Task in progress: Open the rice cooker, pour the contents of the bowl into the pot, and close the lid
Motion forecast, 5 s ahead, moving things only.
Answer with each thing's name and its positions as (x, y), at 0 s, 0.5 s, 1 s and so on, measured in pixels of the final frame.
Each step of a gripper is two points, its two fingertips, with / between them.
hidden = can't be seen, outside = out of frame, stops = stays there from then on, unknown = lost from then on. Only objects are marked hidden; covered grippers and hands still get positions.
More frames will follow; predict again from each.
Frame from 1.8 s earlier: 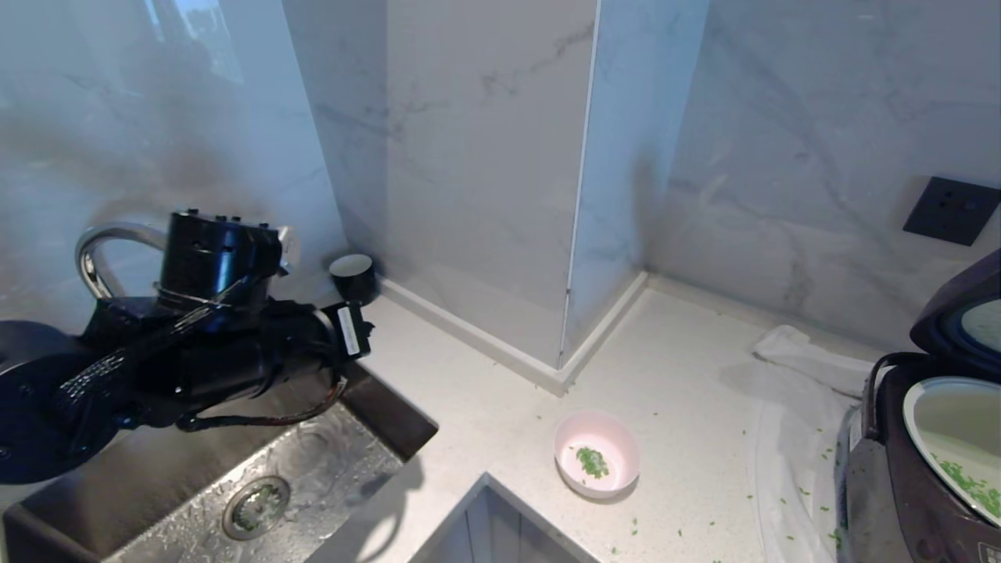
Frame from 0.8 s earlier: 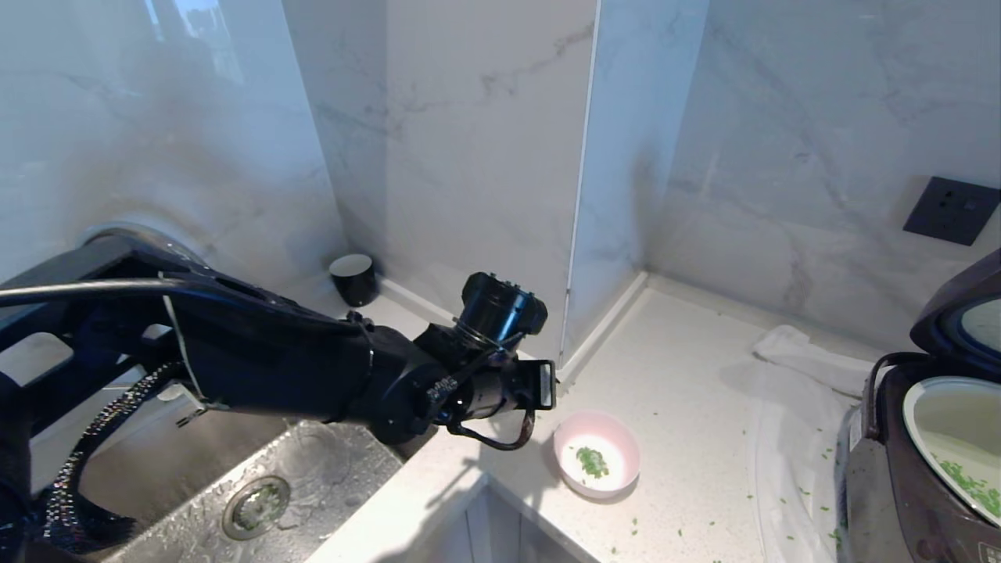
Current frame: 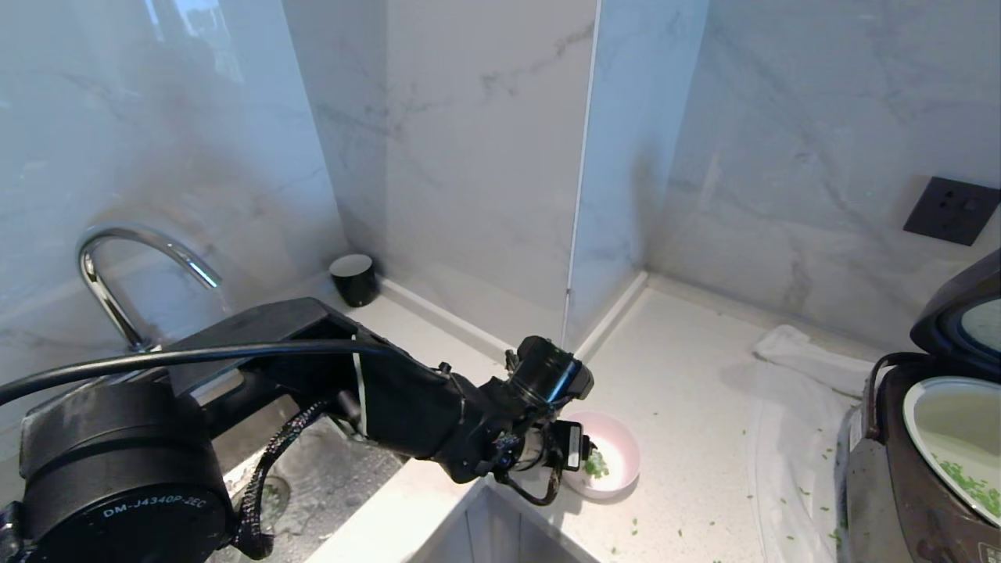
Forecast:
pink bowl with chopped greens: (597, 457) (597, 457) (597, 458) (596, 464) (579, 467) (546, 457) (506, 445) (457, 437) (390, 424) (324, 411) (273, 401)
robot's left gripper: (525, 435)/(587, 444) (532, 449)/(599, 461) (527, 452)/(594, 466) (549, 455)/(567, 459) (546, 453)/(550, 454) (511, 444)/(514, 444) (468, 440)/(471, 440) (426, 437)/(429, 436) (371, 439)/(374, 437) (290, 426)/(293, 424) (240, 424)/(243, 422)

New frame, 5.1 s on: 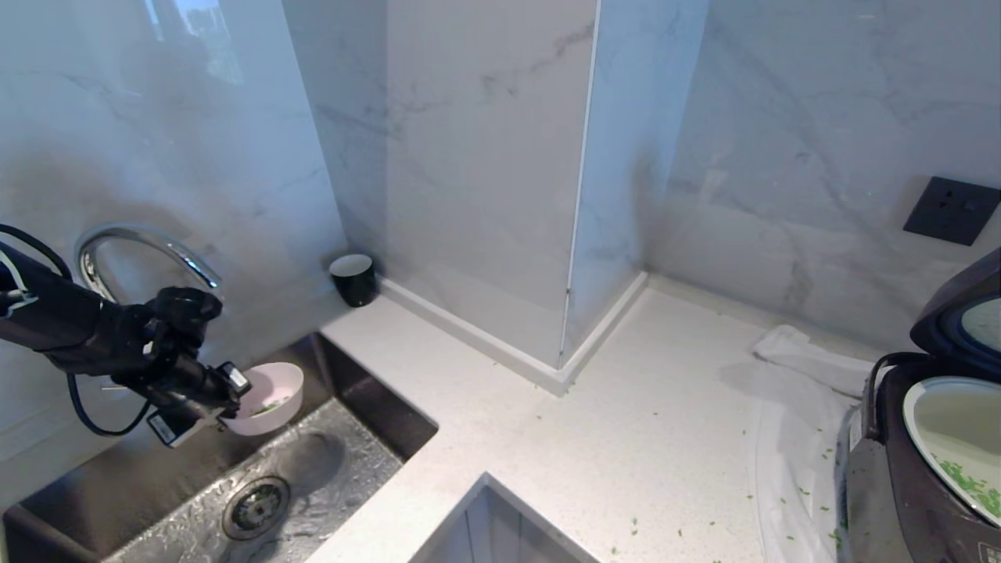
pink bowl with chopped greens: (261, 399) (253, 383) (255, 377) (255, 377) (255, 376) (254, 376) (253, 375) (253, 370) stops
robot's left gripper: (231, 420)/(234, 418) (225, 403)/(228, 401) (228, 398)/(230, 396) (228, 398)/(231, 395) (228, 396)/(231, 393) (227, 397)/(229, 395) (225, 394)/(228, 392) (225, 390)/(228, 388) (220, 393)/(223, 390) (217, 393)/(220, 390) (222, 385)/(225, 383)

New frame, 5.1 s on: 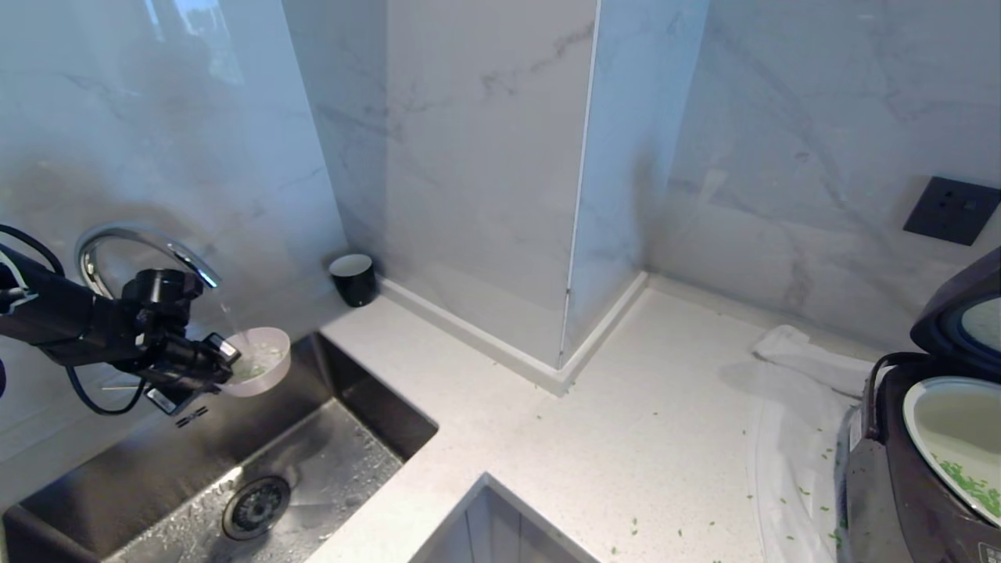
pink bowl with chopped greens: (252, 361) (250, 362) (250, 363) (249, 362) (247, 361) (264, 366) (301, 375) (353, 391) (412, 411) (451, 419) (477, 423)
robot's left gripper: (225, 383)/(227, 381) (222, 381)/(225, 378) (222, 385)/(224, 383) (220, 384)/(223, 382) (218, 385)/(221, 383) (226, 389)/(229, 387) (260, 391)/(263, 388) (326, 413)/(329, 411) (383, 426)/(387, 424) (422, 430)/(425, 428) (453, 432)/(456, 430)

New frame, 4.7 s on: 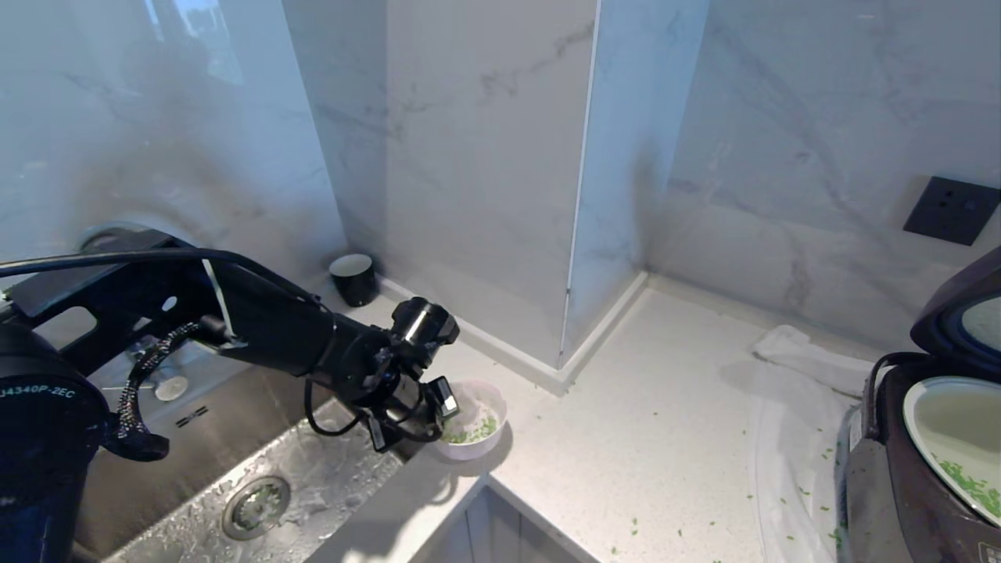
pink bowl with chopped greens: (466, 421) (486, 425) (506, 429) stops
robot's left gripper: (436, 430)/(439, 429) (464, 437)/(467, 436) (473, 437)/(476, 436) (476, 435)/(488, 430) (453, 440)/(497, 421) (402, 434)/(460, 403) (315, 433)/(382, 391) (238, 439)/(280, 410) (169, 433)/(172, 431) (127, 429)/(129, 427) (129, 416)/(132, 414)

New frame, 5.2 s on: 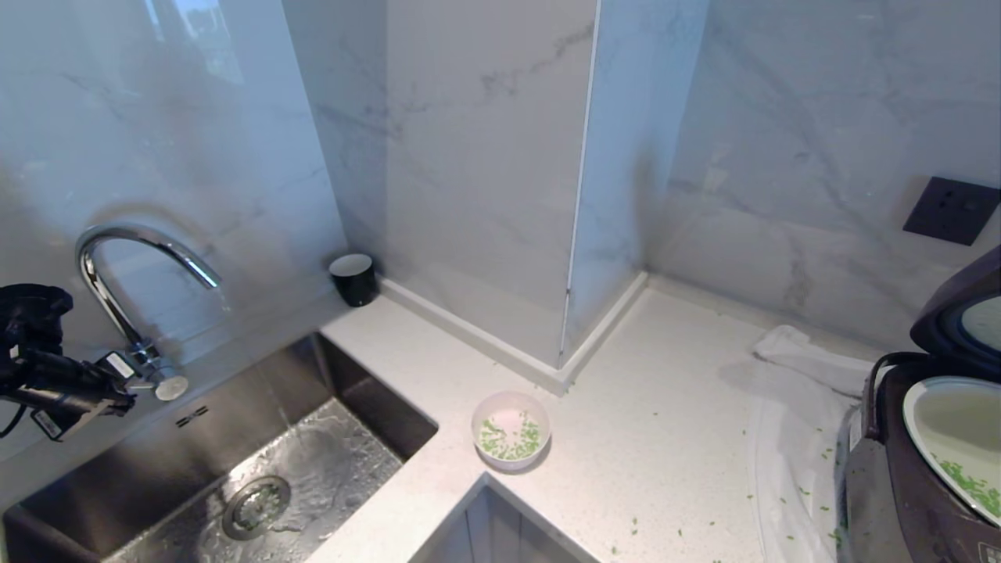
robot's left gripper: (131, 406)/(133, 404) (131, 398)/(133, 396) (121, 381)/(123, 379) (118, 396)/(120, 394) (127, 410)/(129, 408) (183, 392)/(185, 390) (219, 387)/(221, 386) (162, 376)/(165, 375) (55, 384)/(59, 384) outside outside

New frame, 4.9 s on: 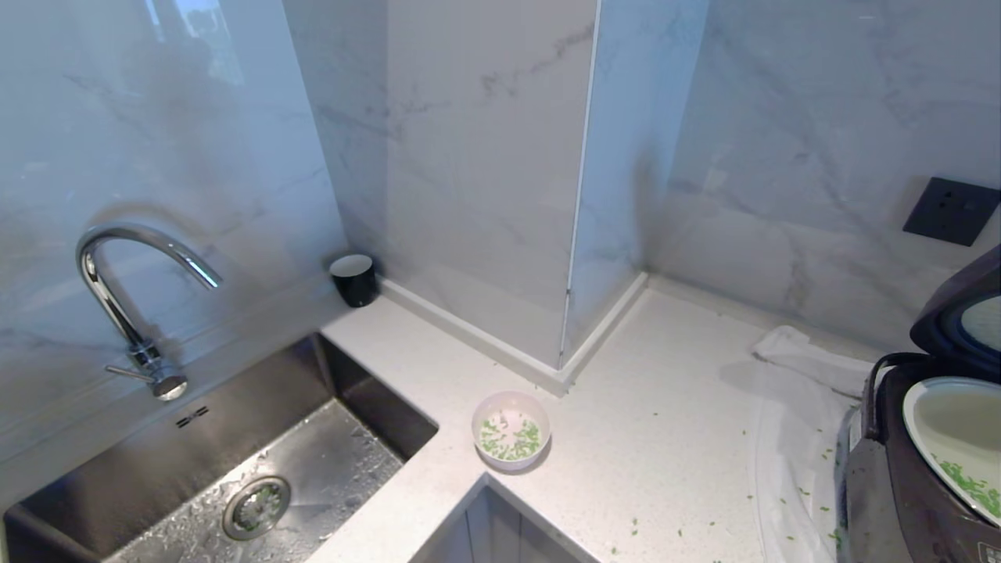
pink bowl with chopped greens: (511, 430) (511, 430) (511, 430) (511, 429) (511, 415) (508, 389) (505, 389) (442, 403) (280, 443) (122, 506) (68, 530)
chrome faucet lever: (139, 375) (139, 375) (139, 375) (140, 375) (148, 363) (166, 341) (162, 342) (152, 346) hidden hidden hidden

